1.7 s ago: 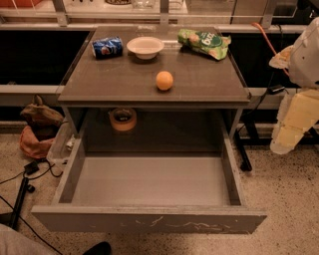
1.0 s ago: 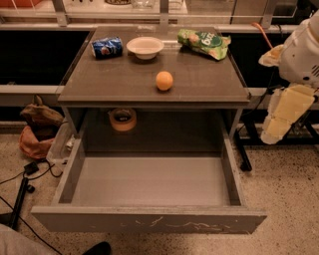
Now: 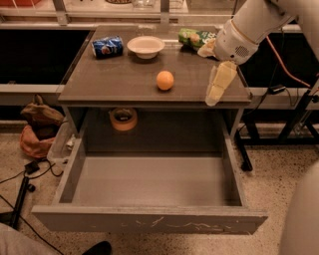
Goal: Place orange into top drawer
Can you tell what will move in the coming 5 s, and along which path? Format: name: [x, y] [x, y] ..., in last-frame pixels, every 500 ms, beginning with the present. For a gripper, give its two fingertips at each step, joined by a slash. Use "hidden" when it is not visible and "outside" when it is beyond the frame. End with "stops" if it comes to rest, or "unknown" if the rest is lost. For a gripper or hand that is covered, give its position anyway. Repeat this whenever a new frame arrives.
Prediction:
orange: [164, 81] [164, 81] [164, 81] [164, 81] [164, 81] [164, 80] [164, 77] [165, 75] [170, 79] [169, 87] [169, 96]
robot gripper with yellow fingers: [210, 104]/[198, 53] [193, 101]/[182, 55] [175, 100]/[163, 58] [173, 99]/[162, 58] [169, 97]/[159, 63] [164, 95]/[156, 70] [161, 89]/[156, 71] [161, 86]/[157, 70] [164, 91]/[161, 73] [164, 99]/[161, 81] [163, 108]/[160, 90]

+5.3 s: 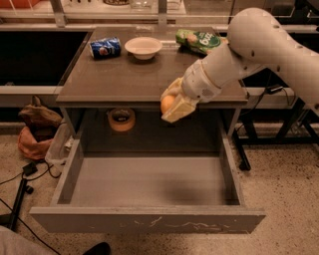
orange: [170, 105] [168, 133] [167, 142] [160, 152] [145, 174] [136, 174] [132, 173] stops
robot gripper with yellow fingers: [164, 119]/[161, 99] [163, 146]/[158, 127] [162, 155]/[157, 136] [155, 165]/[150, 145] [140, 187]/[137, 167] [130, 187]/[129, 166] [126, 185]/[126, 164] [126, 185]/[126, 164] [126, 185]/[126, 164] [125, 185]/[126, 163] [126, 191]/[128, 153]

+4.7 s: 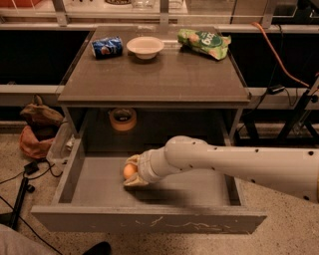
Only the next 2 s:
robot gripper with yellow fingers: [125, 184]/[126, 162] [126, 194]/[129, 149] [137, 195]/[140, 140] [157, 186]/[161, 129] [186, 167]/[195, 105]

